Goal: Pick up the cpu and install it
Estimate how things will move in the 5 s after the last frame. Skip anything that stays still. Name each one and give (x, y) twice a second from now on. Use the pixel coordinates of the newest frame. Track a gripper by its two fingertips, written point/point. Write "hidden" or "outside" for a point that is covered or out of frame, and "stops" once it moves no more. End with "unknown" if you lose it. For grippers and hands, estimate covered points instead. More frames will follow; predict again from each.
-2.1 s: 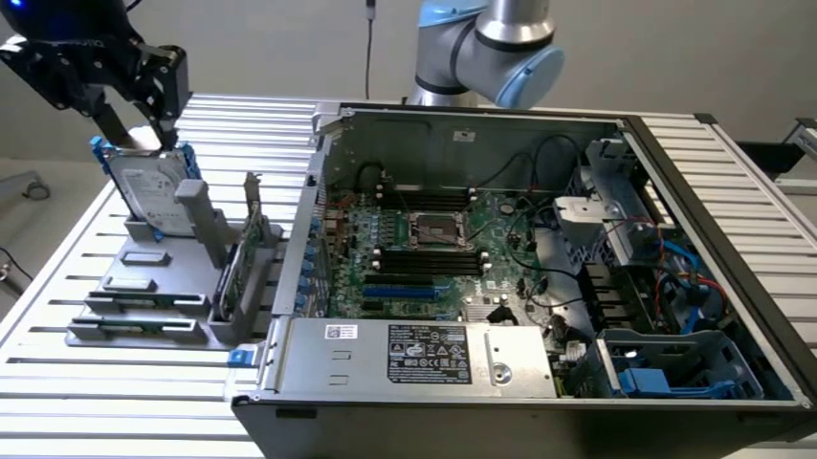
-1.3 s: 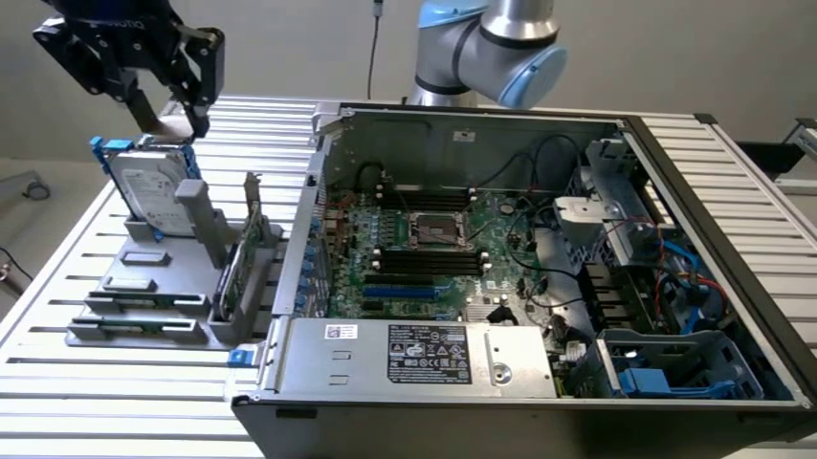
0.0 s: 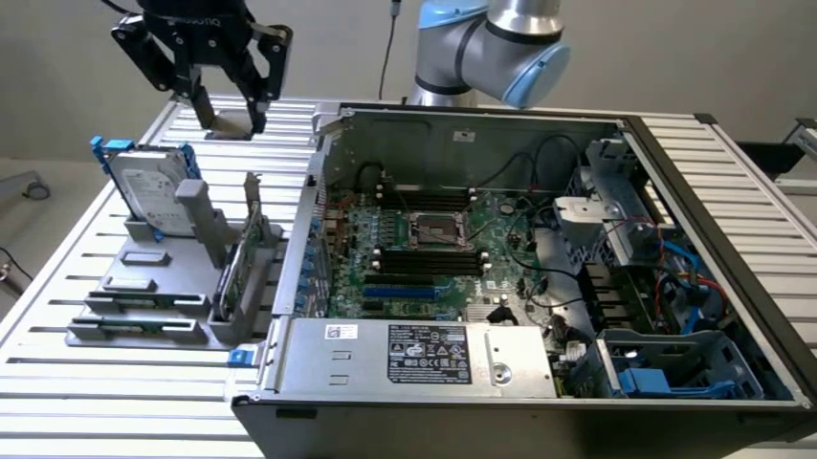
silver CPU chip: (231, 126) (253, 124) (275, 121) (297, 120) (319, 118) (340, 116) (361, 115) (383, 117) (405, 121) (424, 126) (439, 131)
gripper: (259, 132)/(214, 128) (280, 130)/(235, 127) (301, 128)/(257, 125) (322, 126)/(278, 123) (341, 123)/(298, 120) (361, 121)/(319, 118) (383, 121)/(341, 118) (403, 123)/(363, 120) (423, 128)/(384, 125) (442, 132)/(403, 129) (459, 136)/(421, 133)

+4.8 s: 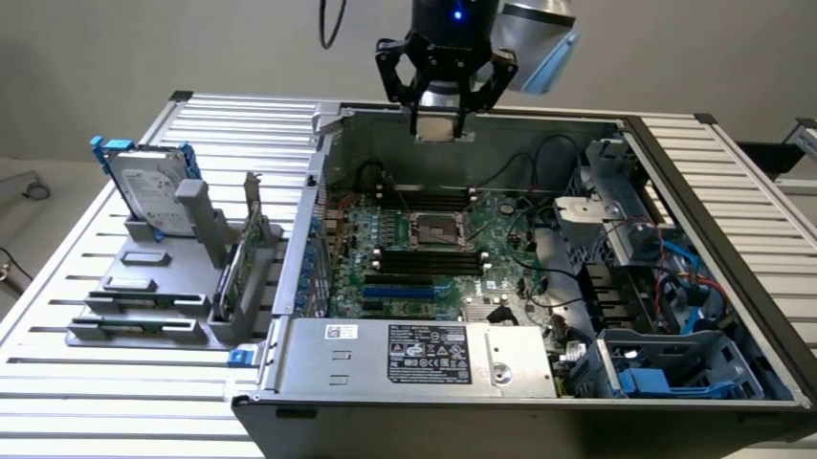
silver CPU chip: (435, 129) (444, 134) (447, 139) (448, 143) (448, 147) stops
gripper: (453, 135)/(415, 132) (463, 138)/(426, 136) (466, 143)/(430, 140) (466, 147)/(430, 144) (466, 151)/(430, 149) (465, 153)/(430, 150) (465, 153)/(430, 150) stops

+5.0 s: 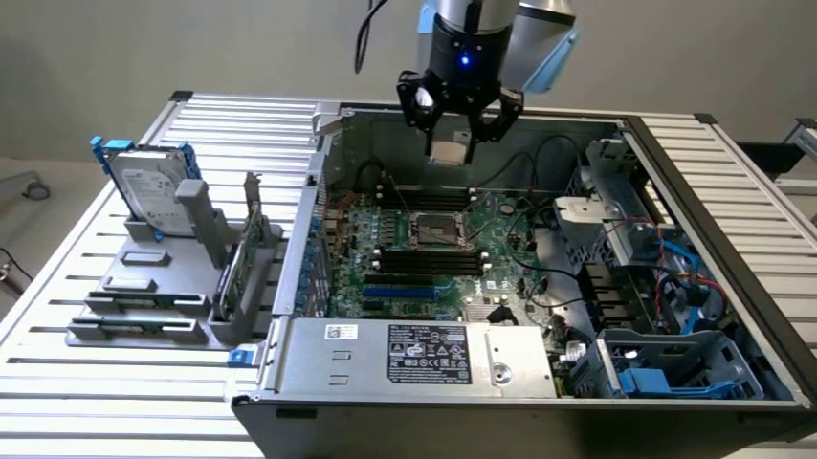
silver CPU chip: (448, 153) (449, 156) (450, 159) (451, 162) (451, 166) (452, 171) (452, 176) (452, 181) (452, 186) stops
gripper: (466, 159)/(431, 153) (467, 163)/(433, 155) (467, 167)/(435, 157) (468, 171)/(436, 159) (468, 175)/(438, 162) (468, 180)/(440, 165) (468, 186)/(441, 169) (467, 192)/(443, 174) (467, 197)/(445, 178) stops

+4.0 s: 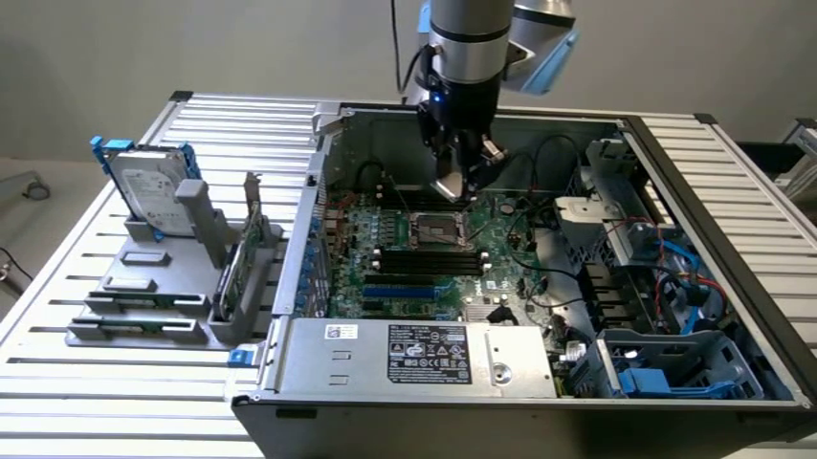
gripper: (467, 197)/(445, 178) (466, 200)/(446, 180) (462, 201)/(445, 180) (459, 202)/(443, 180) (458, 204)/(444, 181) (457, 205)/(446, 182) (456, 207)/(447, 183) (454, 209)/(448, 185) (451, 210)/(447, 186) (446, 212)/(444, 188) (439, 213)/(437, 190)

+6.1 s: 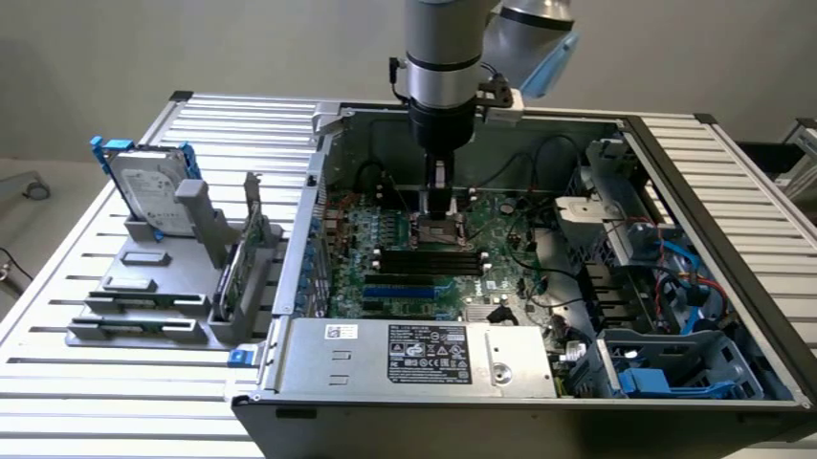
silver CPU chip: (438, 203) (435, 206) (433, 209) (435, 212) (437, 215) (437, 219) stops
gripper: (438, 218)/(438, 194) (437, 219)/(437, 196) (431, 223)/(431, 199) (435, 225)/(435, 201) (437, 228)/(436, 204) (437, 232)/(437, 208) (437, 235)/(436, 212) stops

